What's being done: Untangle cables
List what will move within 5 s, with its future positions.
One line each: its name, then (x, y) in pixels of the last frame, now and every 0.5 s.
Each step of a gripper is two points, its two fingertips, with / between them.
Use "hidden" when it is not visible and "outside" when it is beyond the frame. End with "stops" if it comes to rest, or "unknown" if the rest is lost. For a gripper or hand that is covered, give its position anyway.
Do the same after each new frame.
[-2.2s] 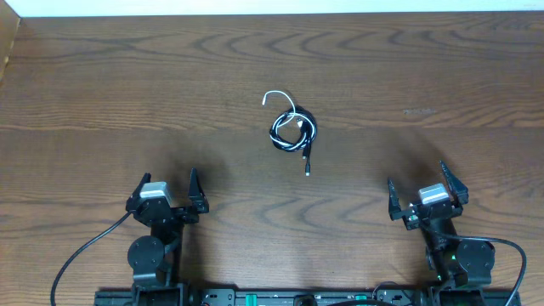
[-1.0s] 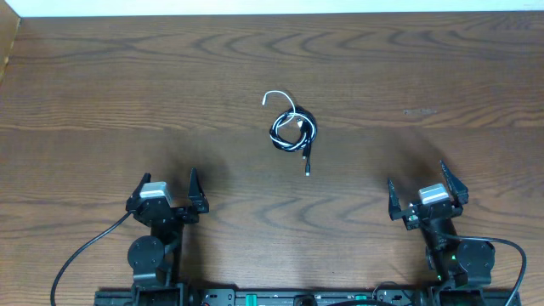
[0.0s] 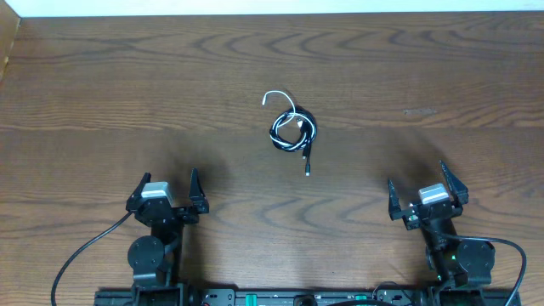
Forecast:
robot's left gripper: (151, 174)/(195, 171) (146, 171)/(191, 167) (156, 142)/(201, 137) (186, 142)/(220, 134) (209, 146)/(210, 146) (211, 149)/(212, 148) (208, 149)/(211, 148) (202, 146)/(215, 142) (215, 144)/(234, 138) (229, 138)/(249, 133) (232, 139)/(253, 134)

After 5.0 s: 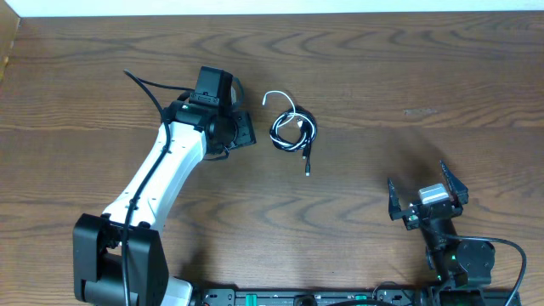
black cable: (294, 133) (294, 133) (294, 133) (294, 133) (294, 133) (294, 133) (294, 135) (289, 144) (276, 156) (273, 159) (273, 159)
white cable: (291, 124) (291, 124) (291, 124) (291, 124) (291, 124) (291, 125) (292, 127) (287, 136) (275, 146) stops
robot's left gripper: (232, 139)/(253, 134) (230, 139)/(255, 133) (237, 139)/(258, 134) (260, 132)/(269, 131) (263, 126)/(279, 124) (271, 138)/(286, 137) (275, 145)/(277, 145) (260, 161)/(264, 161) (239, 157)/(250, 156) (241, 147)/(259, 142) (233, 152)/(268, 143)

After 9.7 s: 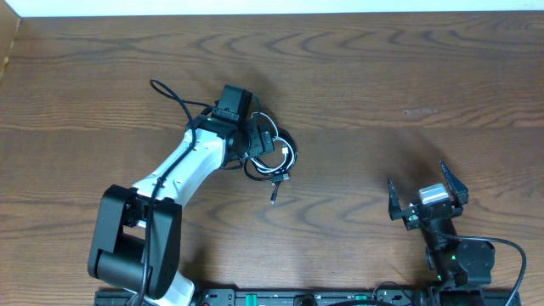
robot's left gripper: (233, 152)/(268, 143) (233, 152)/(268, 143) (233, 152)/(268, 143) (233, 152)/(268, 143) (233, 152)/(268, 143) (233, 152)/(268, 143) (235, 145)/(270, 136) (235, 144)/(270, 135) (245, 144)/(246, 144) (243, 160)/(250, 157) (244, 157)/(251, 154)
robot's right gripper: (389, 180)/(436, 165) (389, 180)/(436, 165) (389, 180)/(436, 165) (389, 180)/(436, 165) (389, 180)/(436, 165) (389, 180)/(436, 165) (389, 180)/(436, 165) (389, 180)/(436, 165) (388, 181)/(434, 164) (370, 192)/(411, 167) (373, 180)/(412, 156)

